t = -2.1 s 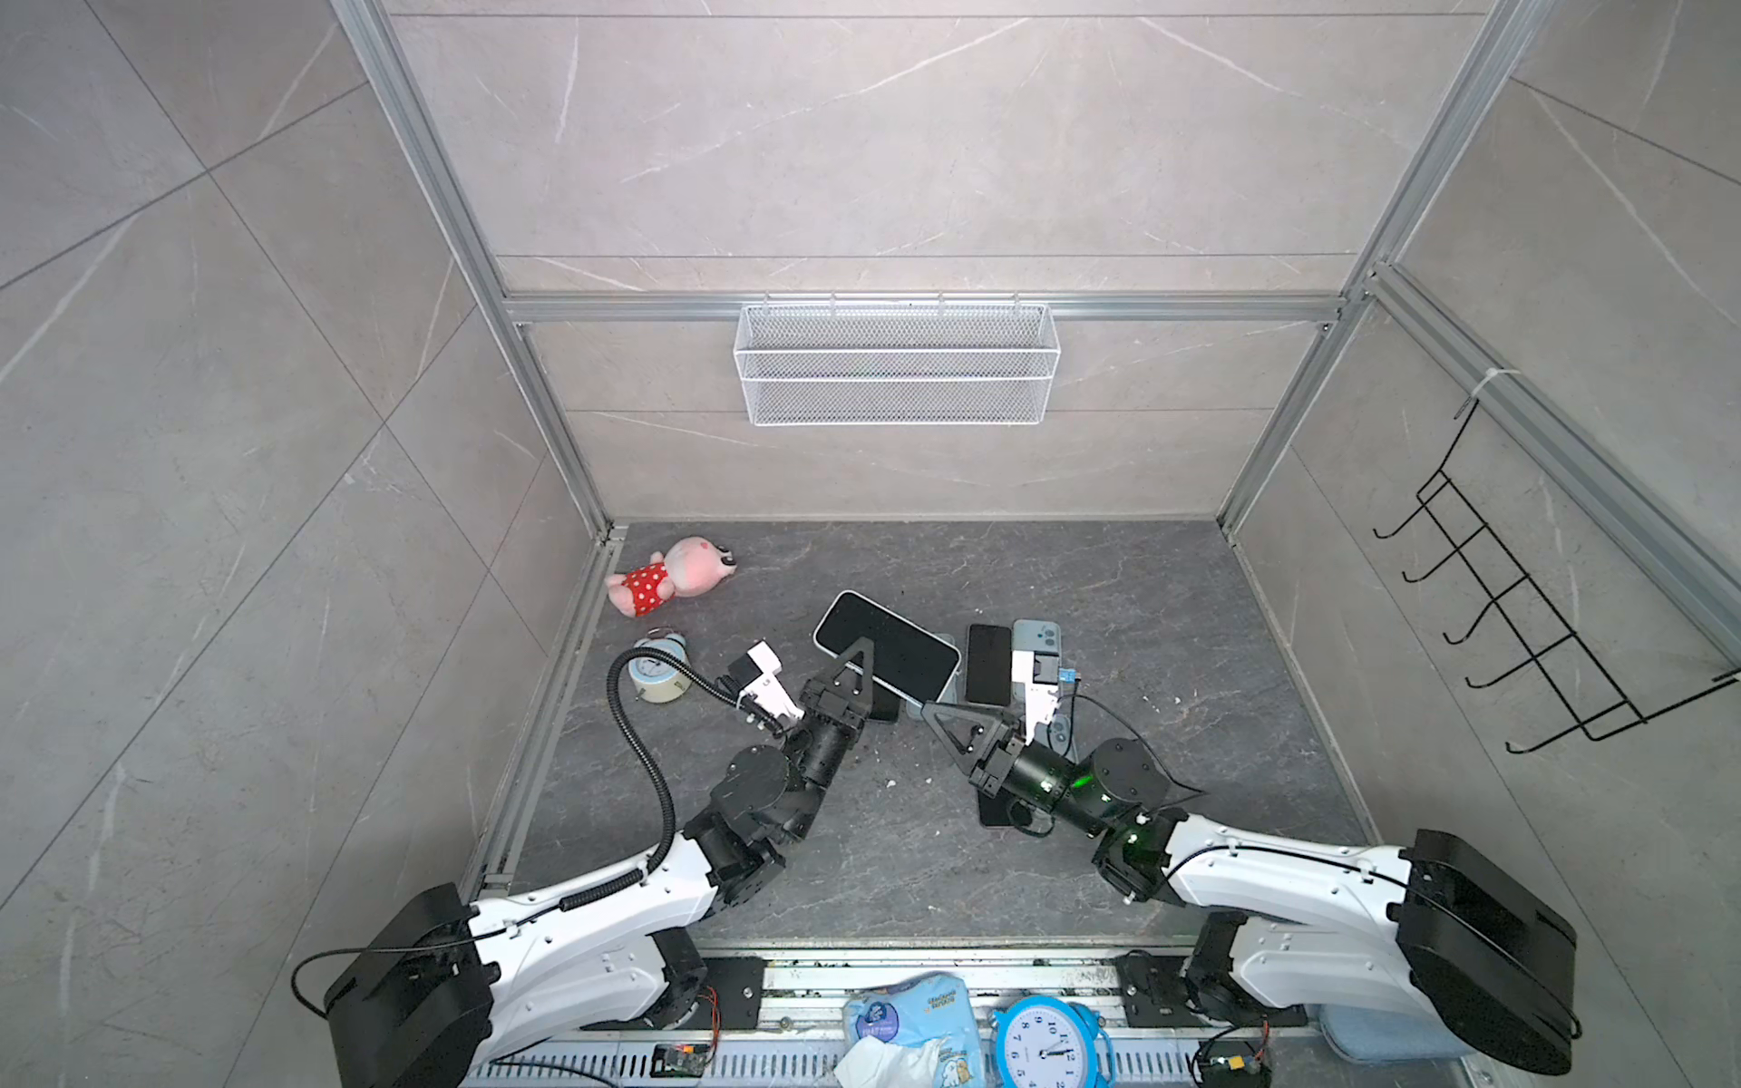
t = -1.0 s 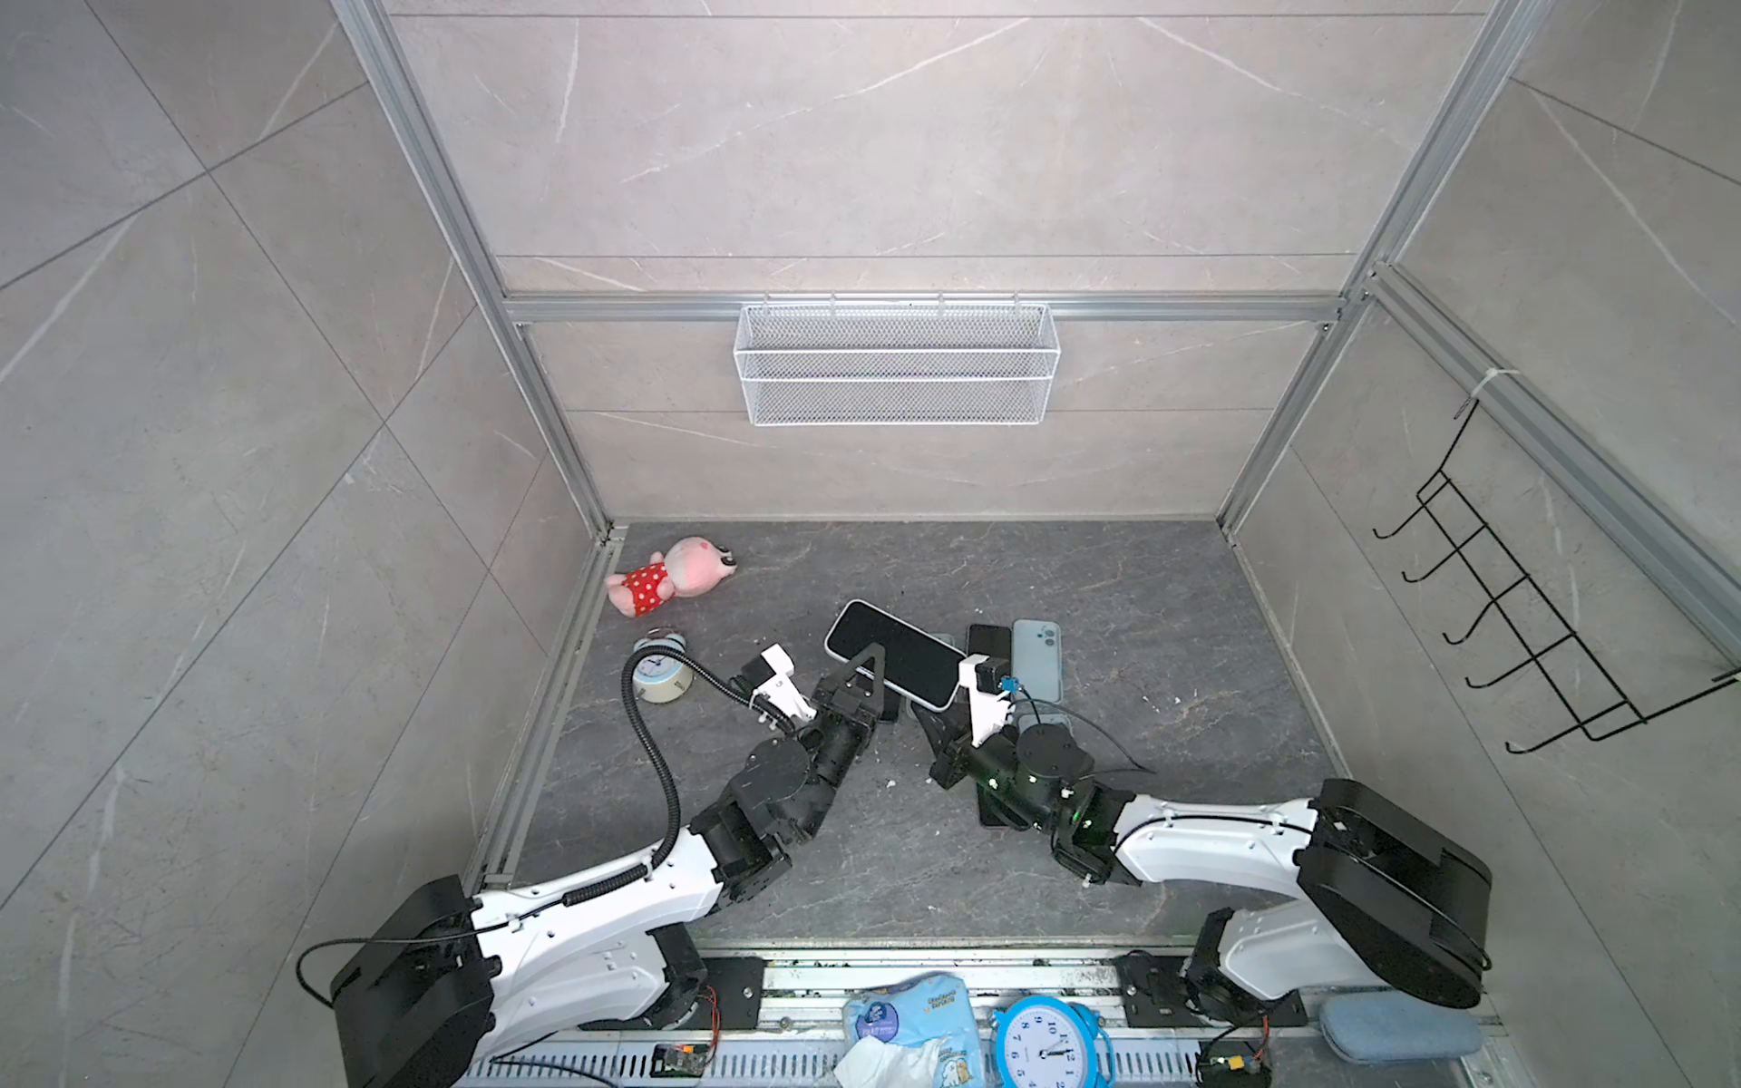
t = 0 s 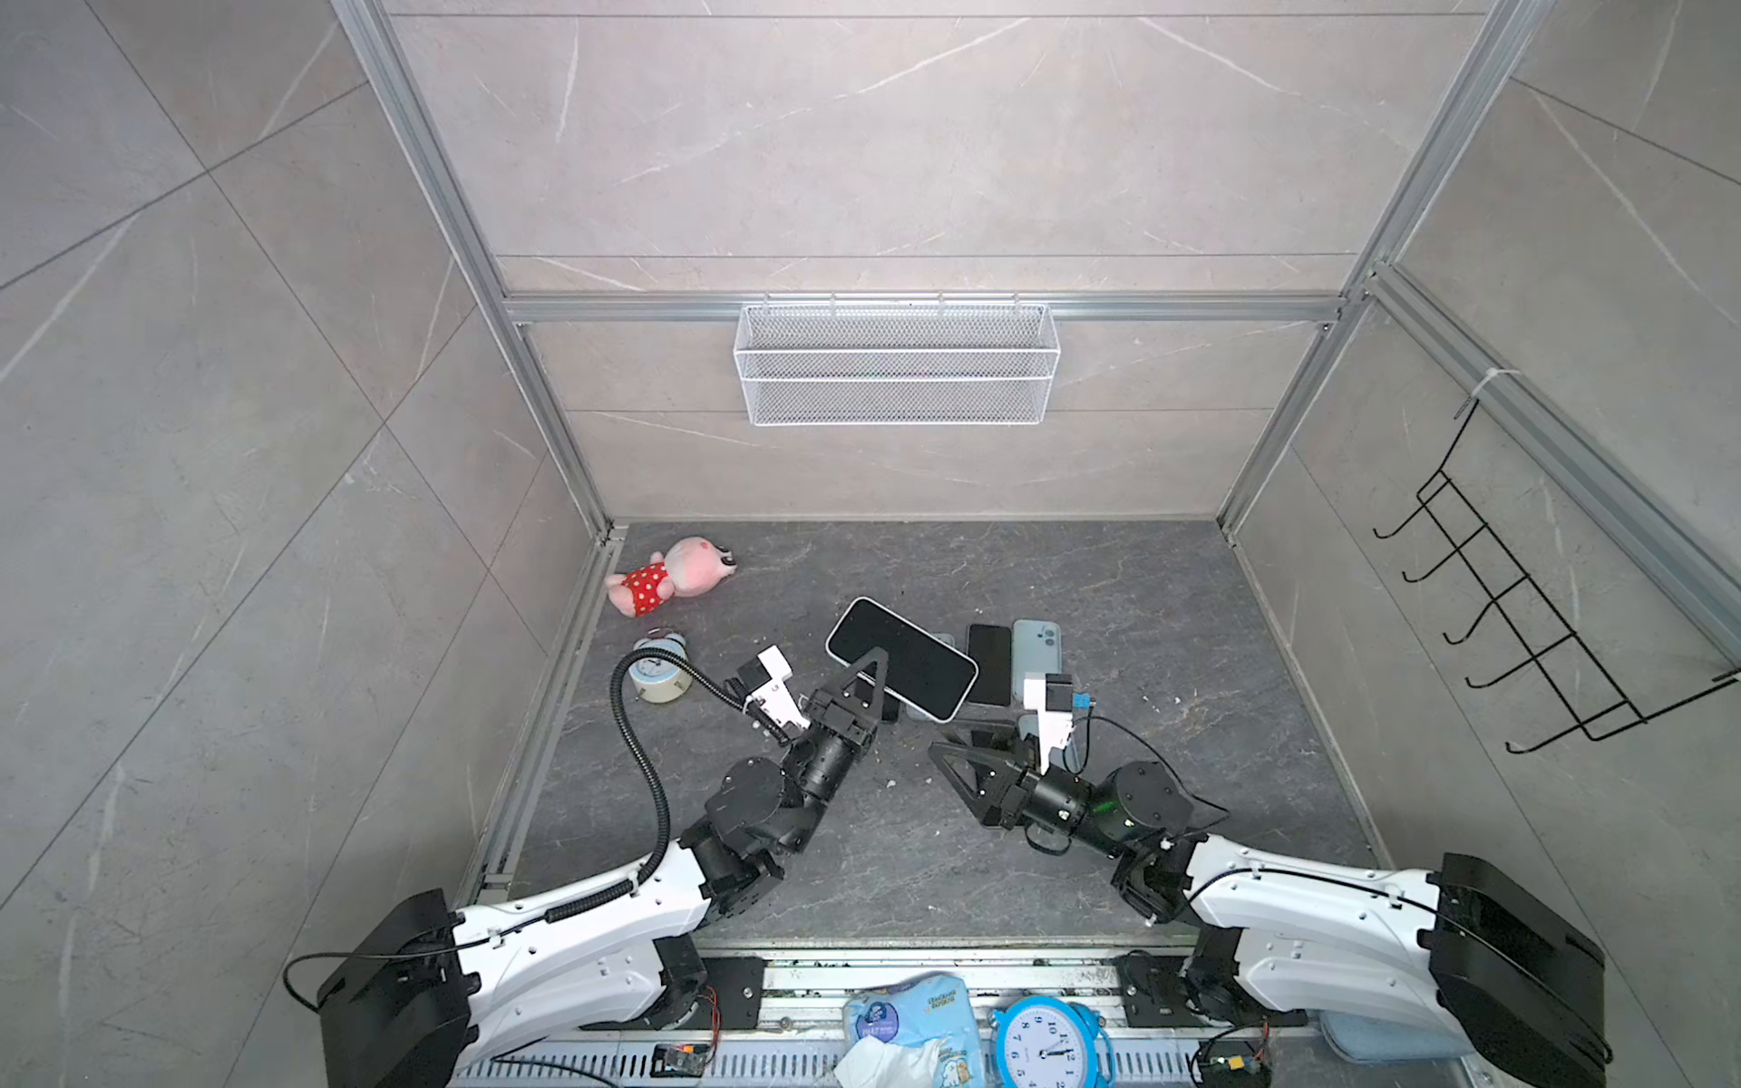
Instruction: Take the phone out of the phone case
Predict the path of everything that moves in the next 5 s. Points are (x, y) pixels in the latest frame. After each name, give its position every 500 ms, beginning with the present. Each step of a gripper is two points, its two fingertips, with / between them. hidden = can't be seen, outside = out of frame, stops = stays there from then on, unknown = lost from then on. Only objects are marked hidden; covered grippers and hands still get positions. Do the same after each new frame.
robot's right gripper: (931, 747)/(940, 724) (936, 729)/(940, 714) (936, 714)/(937, 710) (929, 713)/(930, 709) (934, 698)/(937, 693) (949, 720)/(951, 718) (972, 738)/(990, 714) (944, 730)/(951, 709) (941, 708)/(944, 701) stops

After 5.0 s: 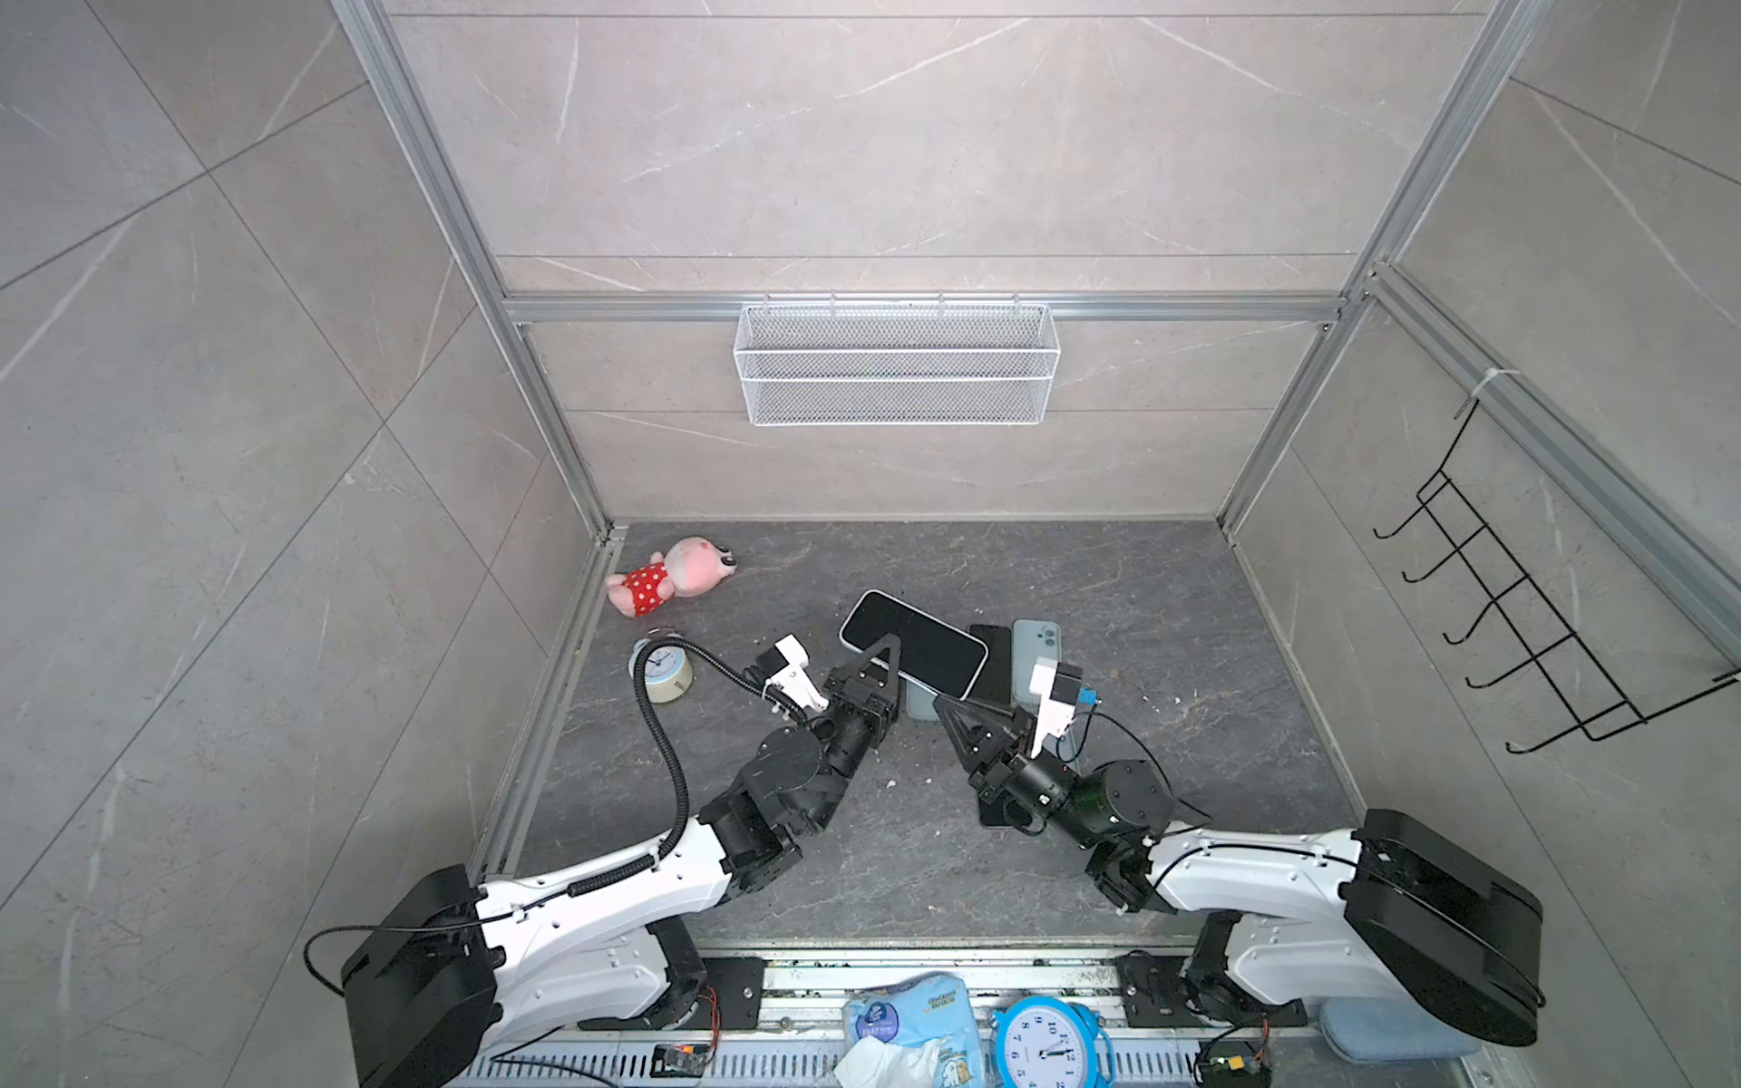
robot's right gripper: (936, 699)/(939, 694) (948, 699)/(949, 698) (977, 729)/(990, 704) (965, 700)/(961, 685) (959, 679)/(957, 679) (969, 677)/(967, 677) (962, 686)/(960, 687) (973, 702)/(964, 702) (948, 723)/(945, 722) stops

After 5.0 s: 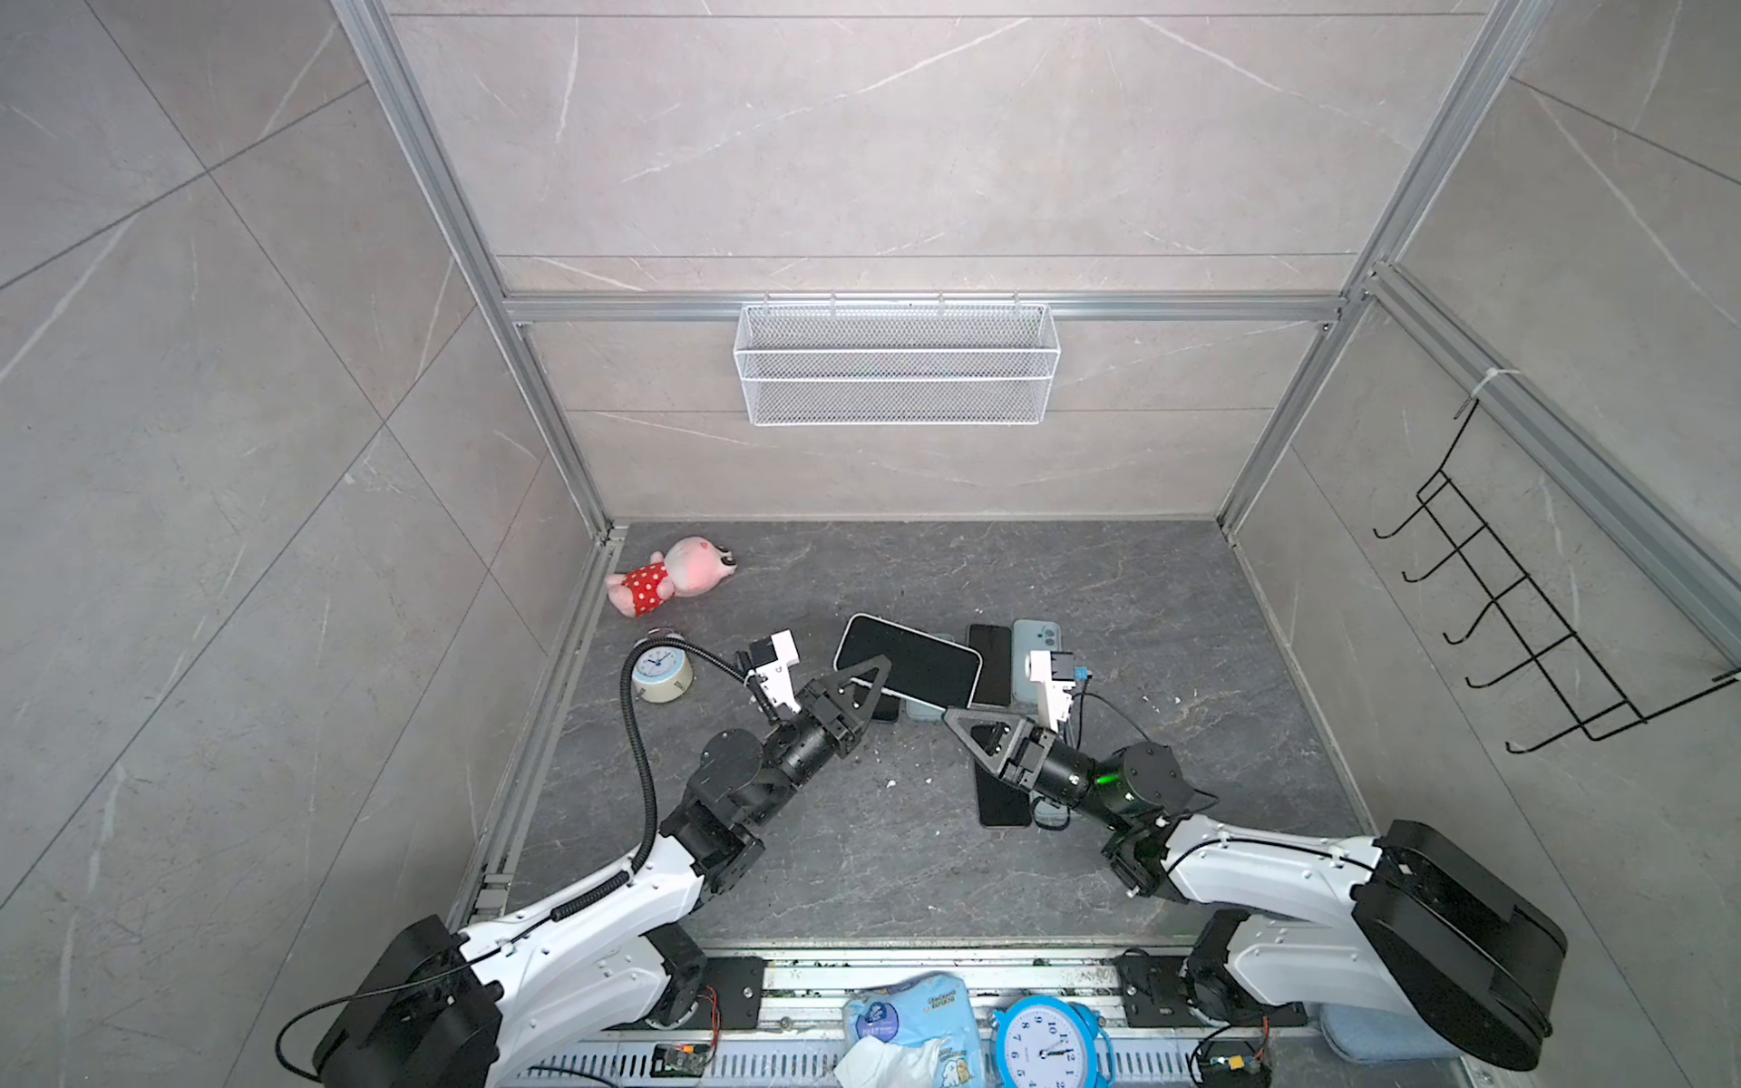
black smartphone: (906, 661) (912, 660) (924, 662) (925, 668) (917, 672) (934, 679) (939, 675) (941, 664) (921, 629) (900, 594) (889, 566)
light blue phone case: (906, 661) (912, 660) (924, 662) (925, 668) (917, 672) (934, 679) (939, 675) (941, 664) (921, 629) (900, 594) (889, 566)
robot's left gripper: (889, 664)/(889, 662) (892, 664)/(892, 662) (905, 664)/(905, 661) (929, 678)/(930, 675) (895, 670)/(896, 667) (911, 675)/(912, 672) (918, 674)/(919, 671) (924, 661)/(926, 659) (945, 641)/(946, 638) (949, 616)/(950, 612) (874, 551)/(875, 547)
robot's right gripper: (946, 713)/(944, 713) (946, 716)/(946, 715) (957, 715)/(957, 710) (971, 711)/(972, 709) (1012, 743)/(1013, 720) (978, 745)/(971, 731) (974, 731)/(970, 726) (968, 732)/(967, 727) (967, 727)/(968, 717) (972, 701)/(975, 693) (1011, 658)/(1026, 640)

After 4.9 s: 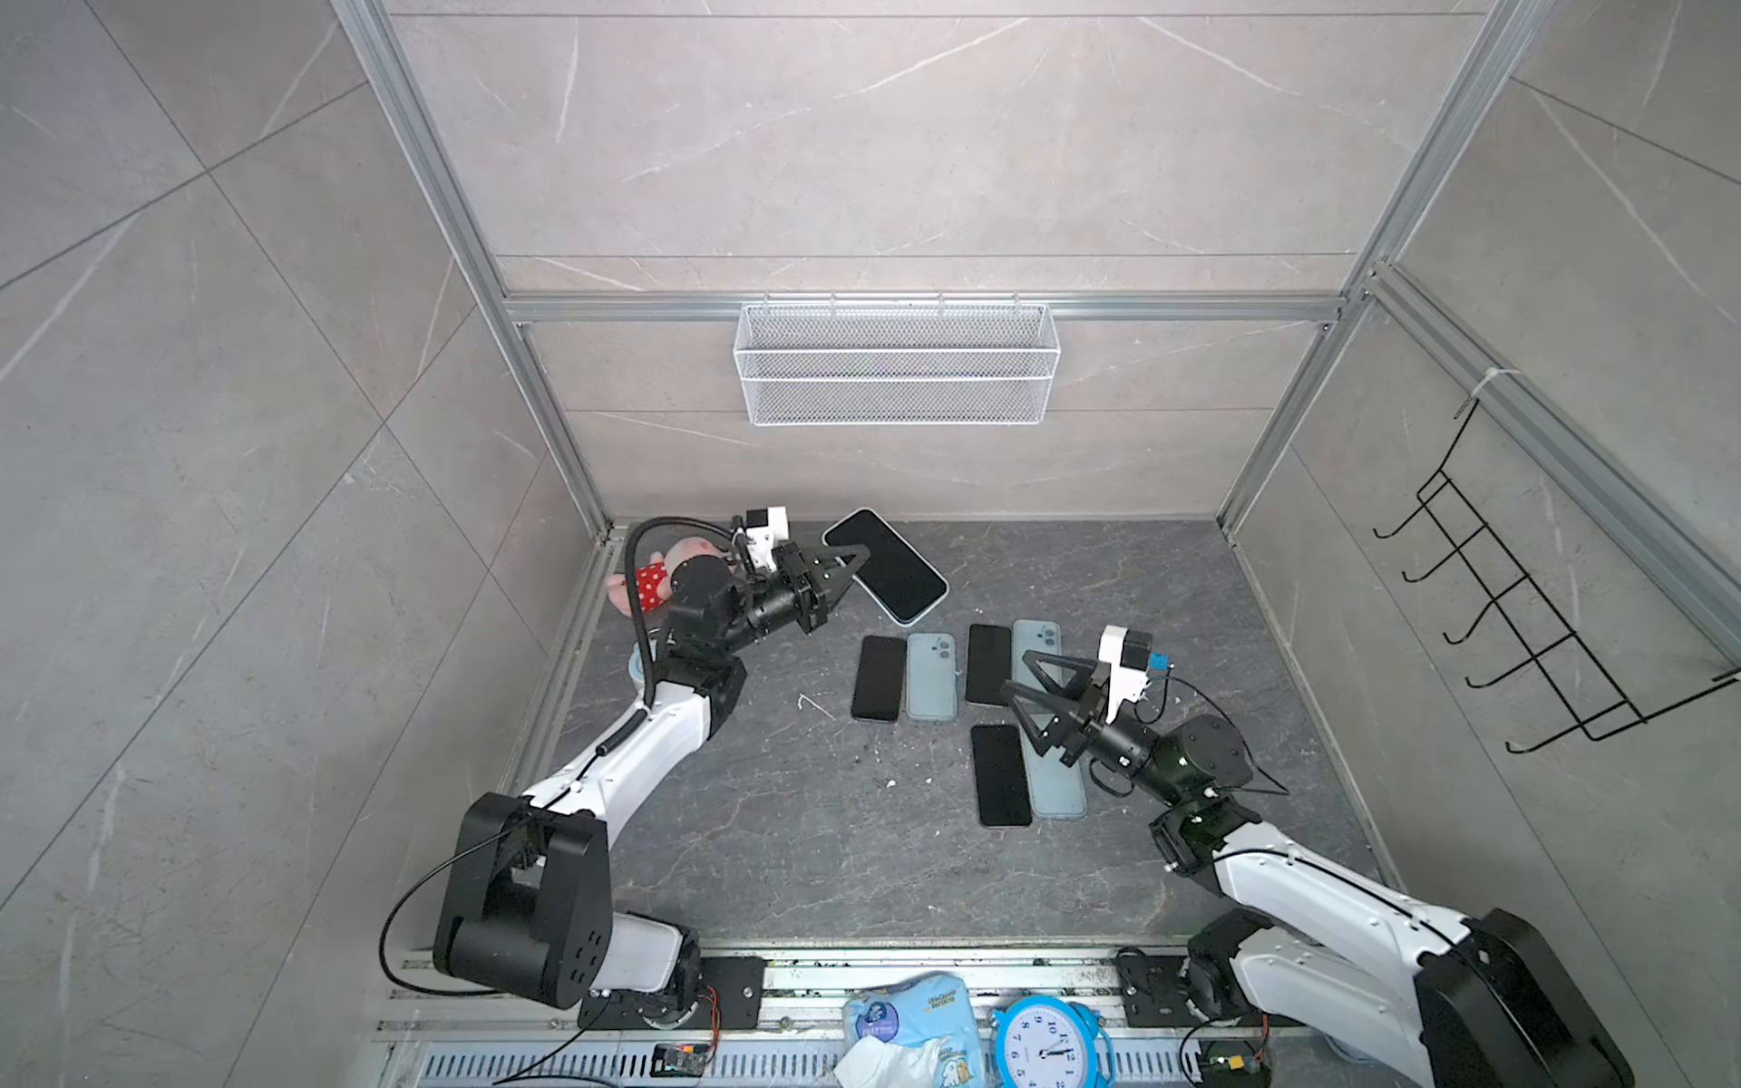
black smartphone: (884, 566) (909, 568) (909, 579) (922, 582) (922, 528) (924, 466) (942, 455) (955, 471) (963, 525) (971, 579) (977, 628)
light blue phone case: (884, 566) (909, 568) (909, 579) (922, 582) (922, 528) (924, 466) (942, 455) (955, 471) (963, 526) (971, 582) (977, 631)
robot's left gripper: (871, 559)/(871, 554) (891, 555)/(891, 551) (895, 565)/(894, 562) (905, 567)/(905, 564) (902, 518)/(900, 516) (908, 444)/(906, 442) (923, 421)/(919, 419) (938, 448)/(936, 444) (946, 489)/(946, 485) (926, 598)/(942, 571) (914, 597)/(952, 587)
robot's right gripper: (1004, 684)/(1024, 655) (982, 603)/(986, 606) (969, 605)/(968, 611) (969, 604)/(968, 606) (972, 533)/(969, 536) (995, 448)/(988, 450) (1013, 437)/(1007, 439) (1004, 481)/(996, 489) (984, 548)/(982, 552) (992, 615)/(992, 619) (998, 657)/(998, 661)

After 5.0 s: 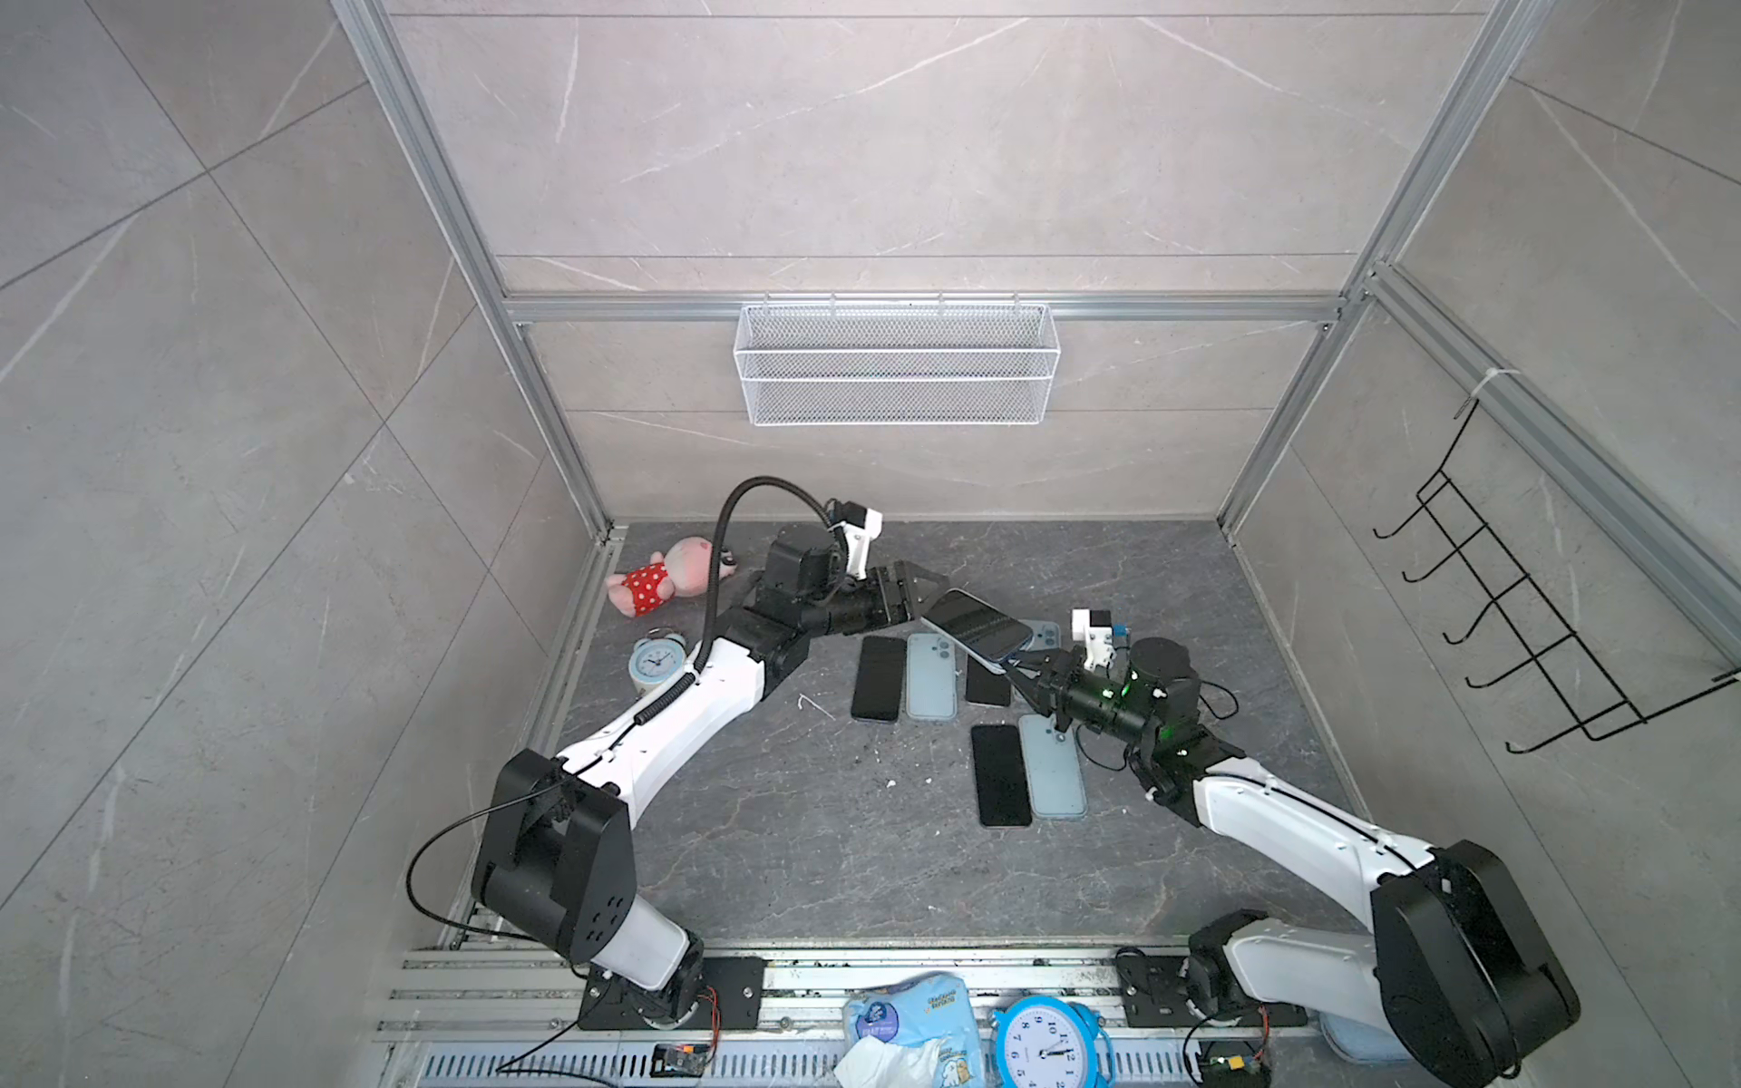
black smartphone: (977, 628) (985, 658) (977, 680) (931, 706) (886, 733) (841, 759) (845, 813) stops
light blue phone case: (977, 631) (985, 664) (977, 683) (976, 690) (975, 697) (974, 704) (962, 759) (956, 791) (949, 789) stops
robot's left gripper: (914, 597)/(952, 587) (970, 640)/(1012, 680) (955, 646)/(992, 686) (957, 648)/(980, 673) (956, 682)/(960, 688) (880, 685)/(885, 693) (849, 823)/(850, 831) (846, 845)/(844, 852) (843, 823)/(821, 881) (833, 747)/(854, 828) (741, 805)/(814, 810)
robot's right gripper: (998, 657)/(998, 661) (994, 669)/(995, 673) (987, 679)/(989, 683) (978, 688)/(980, 692) (973, 703)/(975, 706) (1013, 733)/(1015, 737) (987, 796)/(990, 799) (981, 822)/(983, 826) (956, 816)/(973, 852) (928, 820)/(960, 865) (915, 799)/(949, 801)

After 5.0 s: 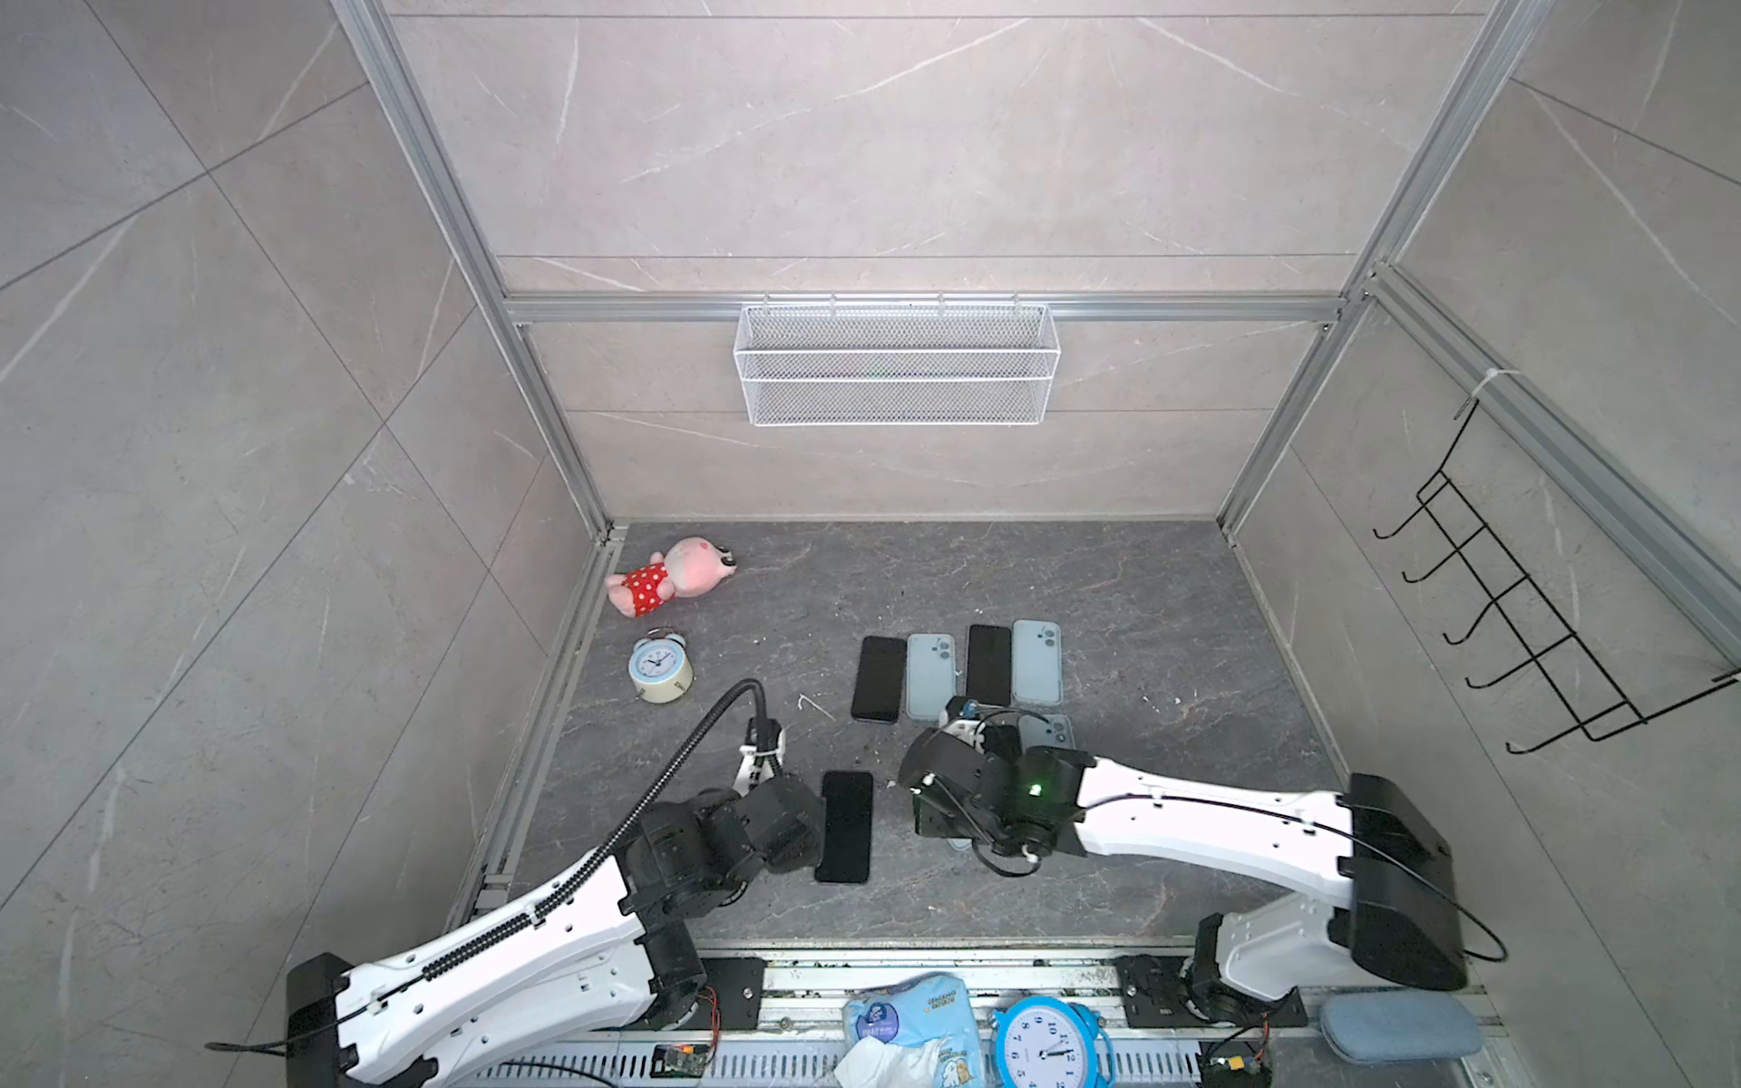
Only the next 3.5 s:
robot's left gripper: (741, 806)/(814, 810) (750, 862)/(814, 850) (795, 865)/(847, 855) (823, 836)/(874, 834) (842, 815)/(893, 813) (745, 739)/(813, 717) (644, 742)/(715, 729) (653, 689)/(719, 679)
robot's right gripper: (915, 799)/(949, 801) (924, 826)/(952, 819) (921, 827)/(930, 825) (915, 817)/(920, 817) (906, 805)/(920, 808) (970, 727)/(1041, 728) (1122, 709)/(1194, 719) (1118, 666)/(1186, 677)

